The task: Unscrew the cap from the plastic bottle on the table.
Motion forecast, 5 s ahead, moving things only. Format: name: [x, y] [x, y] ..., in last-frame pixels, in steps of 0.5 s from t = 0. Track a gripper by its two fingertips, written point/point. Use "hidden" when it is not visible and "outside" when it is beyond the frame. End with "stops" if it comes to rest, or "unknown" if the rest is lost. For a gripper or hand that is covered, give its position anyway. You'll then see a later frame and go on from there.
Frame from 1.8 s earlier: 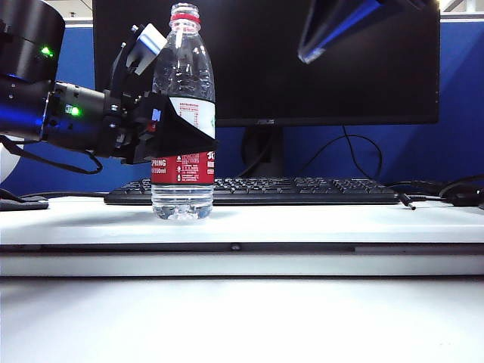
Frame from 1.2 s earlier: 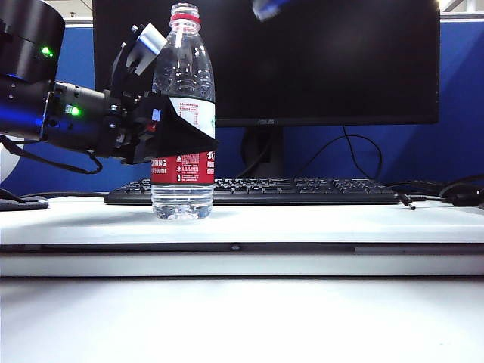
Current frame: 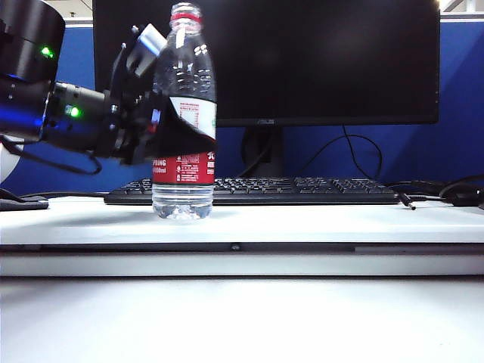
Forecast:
robot's left gripper: [198, 154]/[219, 149] [192, 175]/[217, 170] [190, 175]/[220, 169] [192, 168]/[220, 158] [162, 137]/[187, 121] [153, 104]/[176, 79] outside outside stops

